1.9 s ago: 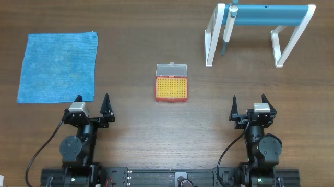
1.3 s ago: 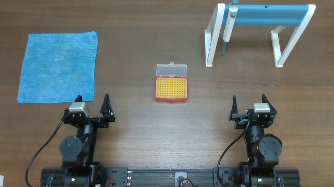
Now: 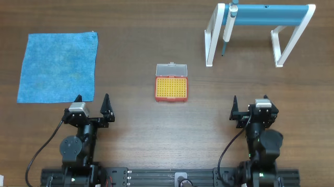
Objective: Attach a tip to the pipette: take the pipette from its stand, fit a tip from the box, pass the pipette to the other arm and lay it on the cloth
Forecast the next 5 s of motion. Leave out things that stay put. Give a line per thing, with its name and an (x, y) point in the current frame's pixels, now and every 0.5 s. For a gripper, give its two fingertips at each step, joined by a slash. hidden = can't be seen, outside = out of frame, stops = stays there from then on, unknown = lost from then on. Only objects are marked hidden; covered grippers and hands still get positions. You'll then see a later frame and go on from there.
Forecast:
white and blue pipette: (230, 25) (230, 25) (230, 25) (230, 25) (230, 25) (233, 25) (236, 26) (222, 32) (201, 43) (181, 53) (167, 60)
robot's right gripper: (236, 95)/(263, 95) (228, 51)/(253, 51) (222, 34)/(247, 34) (222, 30)/(246, 30) (224, 31)/(248, 31) (233, 27)/(237, 27) (232, 26)/(235, 26) (203, 41)/(206, 40) (160, 68)/(162, 66) (161, 64)/(163, 62) (161, 62)/(163, 61)

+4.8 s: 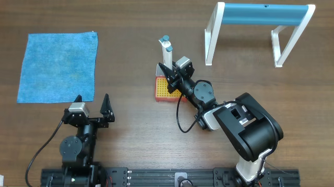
white and blue pipette: (168, 60) (166, 61) (164, 62) (163, 63) (163, 65) (163, 61) (164, 55) (160, 61) (157, 65) (155, 67) (135, 77)
yellow pipette tip: hidden hidden hidden hidden hidden hidden (178, 96) (173, 107) (170, 114) (169, 117) (155, 120)
robot's left gripper: (80, 93)/(105, 92) (80, 93)/(105, 92) (80, 93)/(105, 92) (80, 93)/(105, 92) (80, 93)/(105, 92) (80, 93)/(105, 92) (80, 93)/(105, 92) (90, 89)/(110, 92) (113, 91)/(107, 89) (156, 47)/(154, 52) (162, 58)/(161, 59)
robot's right gripper: (162, 61)/(164, 60) (160, 64)/(162, 62) (157, 65)/(159, 64) (156, 66)/(158, 64) (157, 68)/(159, 66) (157, 57)/(159, 55) (158, 62)/(160, 60) (152, 75)/(154, 74) (151, 76)/(153, 75) (148, 80)/(149, 79) (143, 86)/(151, 77)

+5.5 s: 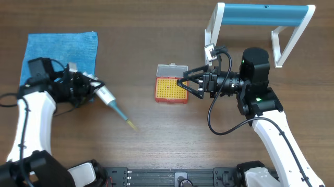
white and blue pipette: (103, 93) (38, 57) (58, 57) stops
yellow pipette tip: (132, 125) hidden hidden hidden hidden (55, 90) stops
robot's left gripper: (101, 81)/(103, 78) (34, 46)/(38, 45) (57, 43)/(61, 43) (49, 46)/(72, 45) (41, 28)/(70, 24) (58, 138)/(93, 140) (70, 141)/(100, 140) (79, 88)/(107, 90) (84, 92)/(110, 93) stops
robot's right gripper: (178, 81)/(183, 75) (180, 78)/(191, 81) (181, 75)/(193, 81) (182, 72)/(194, 79) (196, 68)/(211, 71) (218, 118)/(241, 109) (225, 121)/(249, 119) (225, 121)/(249, 119) (225, 121)/(249, 119) (229, 97)/(257, 92) (228, 97)/(255, 94)

